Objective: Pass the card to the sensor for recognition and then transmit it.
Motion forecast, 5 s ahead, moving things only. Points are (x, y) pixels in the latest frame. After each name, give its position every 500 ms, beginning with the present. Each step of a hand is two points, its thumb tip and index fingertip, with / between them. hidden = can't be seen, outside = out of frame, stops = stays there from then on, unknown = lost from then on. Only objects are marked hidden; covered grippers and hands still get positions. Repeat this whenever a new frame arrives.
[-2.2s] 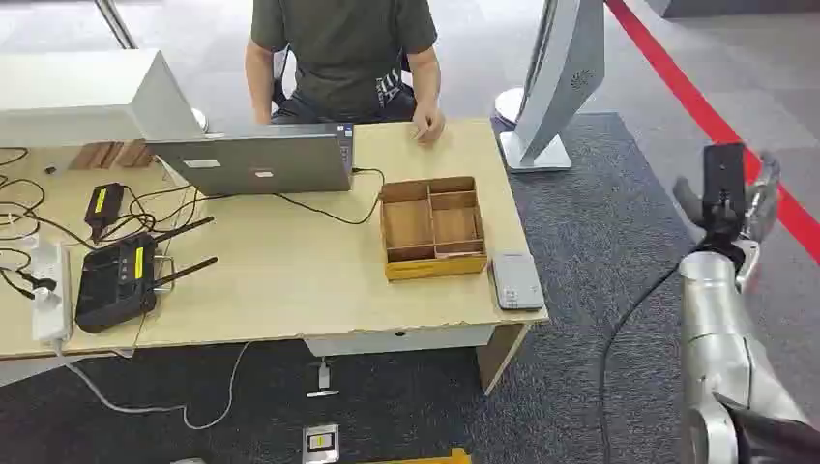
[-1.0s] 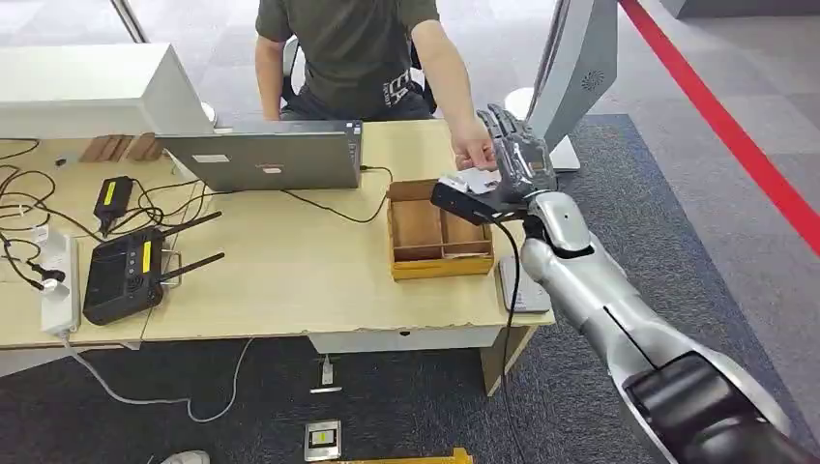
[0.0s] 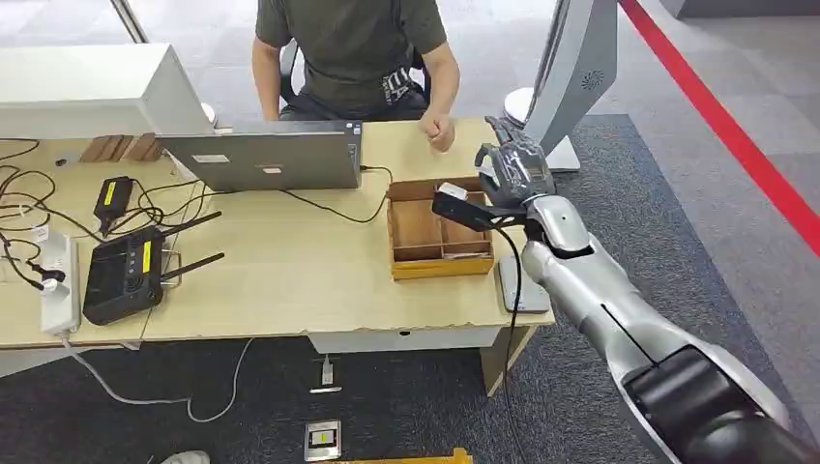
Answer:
white card: (492, 169) (524, 177) (530, 193) (537, 210) (540, 230) (534, 254) (526, 265) (521, 268) (527, 258) (533, 248) (539, 250)
right robot hand: (482, 156)/(488, 119) (514, 167)/(512, 133) (520, 183)/(519, 149) (527, 199)/(526, 164) (530, 218)/(530, 185) (522, 243)/(522, 213) (514, 254)/(514, 226) (508, 257)/(508, 229) (514, 247)/(514, 219) (520, 237)/(519, 210) (526, 239)/(525, 213)
human hand on the left: (429, 132)/(436, 145) (414, 145)/(420, 158) stops

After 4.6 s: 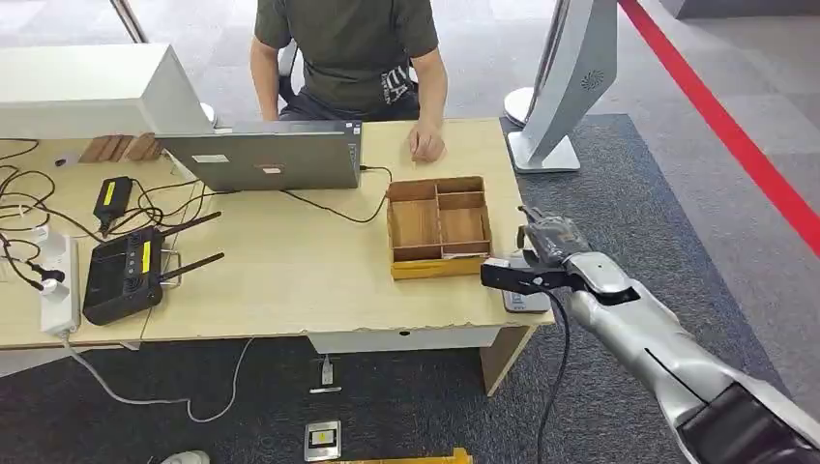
white card: (534, 246) (540, 251) (541, 257) (541, 262) (545, 247) (512, 197) (451, 133) (451, 135) (436, 135) (418, 135) (406, 136)
right robot hand: (521, 235)/(520, 208) (527, 240)/(526, 214) (529, 248)/(528, 222) (529, 253)/(528, 228) (534, 236)/(534, 209) (500, 185)/(499, 152) (438, 121)/(434, 81) (441, 123)/(440, 85) (463, 148)/(457, 107) (489, 178)/(476, 133) (516, 206)/(497, 155)
human hand on the left: (413, 146)/(419, 159) (413, 146)/(419, 159) (413, 146)/(419, 159) (413, 147)/(419, 160) (412, 147)/(418, 160) (416, 128)/(425, 140) (424, 96)/(437, 105) (433, 127)/(443, 144) (421, 129)/(431, 146) (404, 124)/(414, 139) (394, 123)/(403, 135)

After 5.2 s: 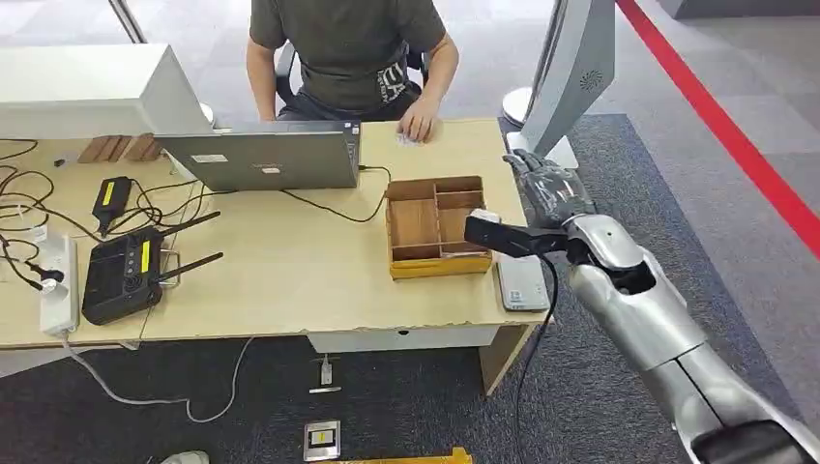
right robot hand: (525, 211)/(505, 158) (499, 249)/(496, 177) (478, 272)/(485, 193) (462, 282)/(471, 207) (450, 291)/(460, 219) (462, 288)/(467, 219) (473, 286)/(474, 220) (472, 290)/(472, 224) (472, 293)/(470, 229) (474, 294)/(471, 231) (467, 298)/(464, 233)

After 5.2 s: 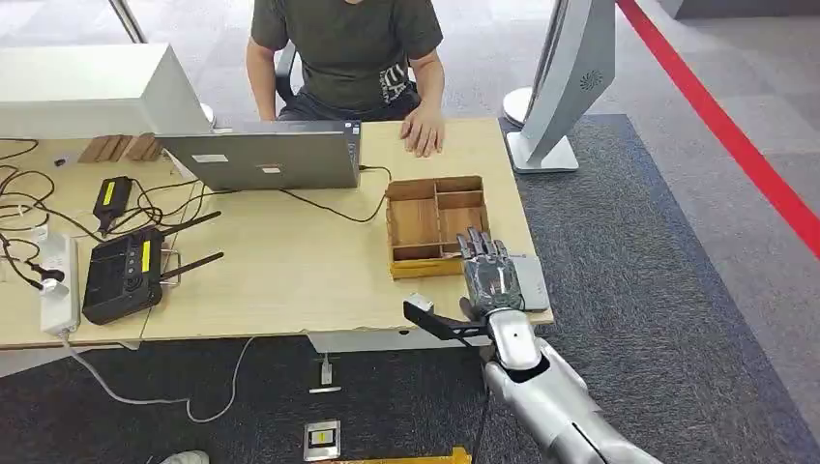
wooden organizer box: (439, 228) (439, 228) (439, 228) (439, 228) (439, 228) (439, 228) (440, 229) (442, 235) (445, 242) stops
brown patterned card: (464, 255) (464, 255) (464, 255) (464, 255) (464, 255) (464, 255) (464, 256) (468, 260) (475, 264) (481, 247) (485, 223)
right robot hand: (464, 300)/(460, 235) (461, 301)/(457, 236) (465, 299)/(461, 233) (469, 296)/(464, 231) (470, 295)/(465, 231) (465, 296)/(459, 233) (466, 293)/(459, 239) (470, 286)/(463, 250) (474, 281)/(467, 250) (480, 263)/(470, 232) (484, 238)/(471, 209)

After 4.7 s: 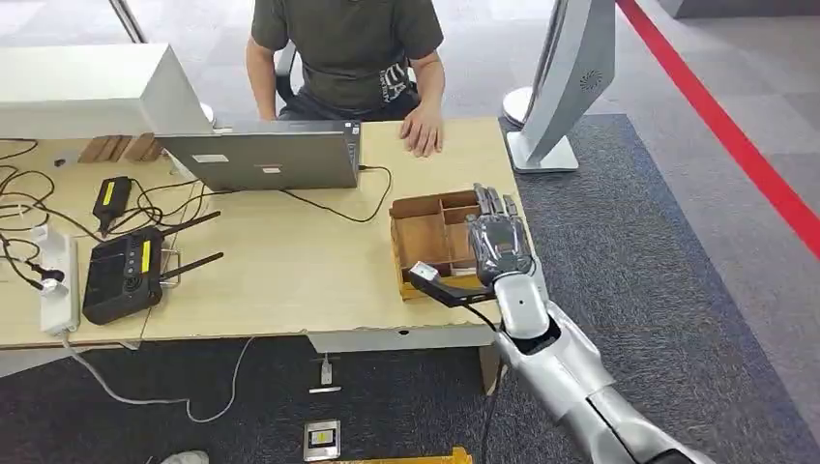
brown patterned card: (483, 232) (486, 217) hidden hidden hidden (422, 115) (416, 115) (403, 133) (400, 135) (393, 133) (389, 132)
right robot hand: (482, 246)/(470, 217) (485, 232)/(471, 204) (464, 193)/(450, 167) (444, 166)/(430, 137) (439, 171)/(423, 139) (433, 184)/(425, 123) (488, 163)/(508, 93) (613, 166)/(665, 106) (715, 213)/(784, 173) outside outside
human hand on the left: (401, 135)/(410, 149) (403, 124)/(411, 137) (412, 132)/(429, 147) (415, 133)/(433, 148) (424, 136)/(438, 149) (424, 114)/(436, 126) (413, 107)/(422, 115) (393, 125)/(402, 133) (387, 130)/(393, 144) (381, 131)/(387, 141) (378, 132)/(383, 138)

